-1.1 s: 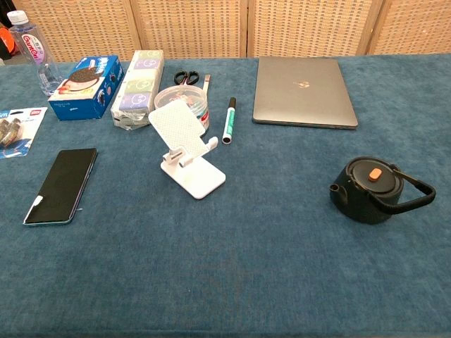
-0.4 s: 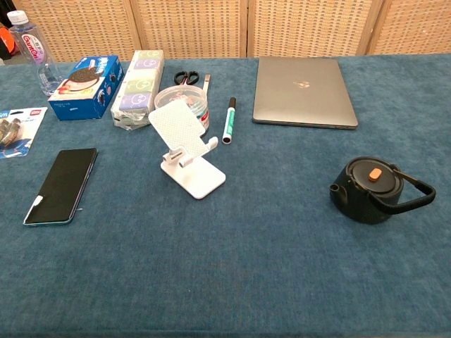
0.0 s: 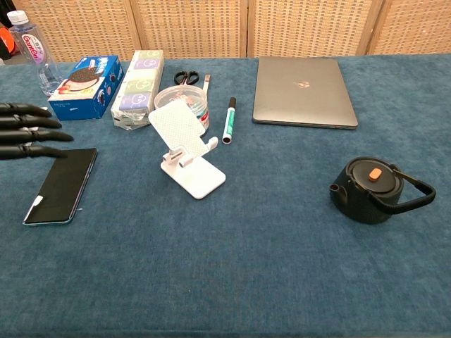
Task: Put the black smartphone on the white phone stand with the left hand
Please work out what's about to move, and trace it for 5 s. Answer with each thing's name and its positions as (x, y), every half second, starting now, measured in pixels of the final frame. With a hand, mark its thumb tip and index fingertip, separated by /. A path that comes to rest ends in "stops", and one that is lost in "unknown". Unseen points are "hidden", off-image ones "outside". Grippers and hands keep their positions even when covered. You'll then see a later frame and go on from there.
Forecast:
black smartphone: (63, 185) (63, 185) (63, 185) (63, 185) (50, 188) (49, 177) (53, 105) (90, 63) (141, 48) (146, 64) (165, 78)
left robot hand: (0, 177)/(67, 155) (21, 194)/(102, 176) (23, 204)/(106, 185) (27, 206)/(105, 187) (24, 196)/(80, 187) (23, 187)/(78, 177) (25, 119)/(80, 104) (63, 76)/(119, 65) (113, 57)/(175, 53) (124, 77)/(181, 69) (142, 91)/(196, 81)

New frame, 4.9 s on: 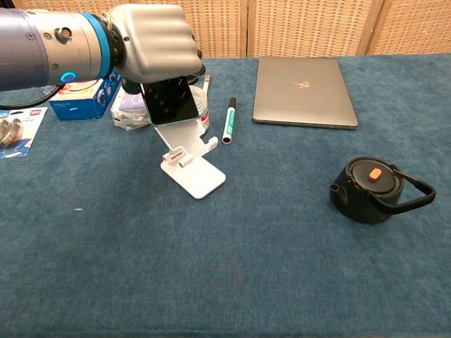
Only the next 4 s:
black smartphone: (162, 76) (177, 88) (176, 95) (179, 98) (177, 99) (174, 102) (175, 107) stops
left robot hand: (138, 89)/(193, 79) (156, 101)/(209, 89) (155, 108)/(207, 96) (158, 112)/(209, 100) (156, 112)/(213, 99) (147, 107)/(220, 91) (141, 87)/(220, 65) (114, 59)/(185, 22) (78, 54)/(144, 0)

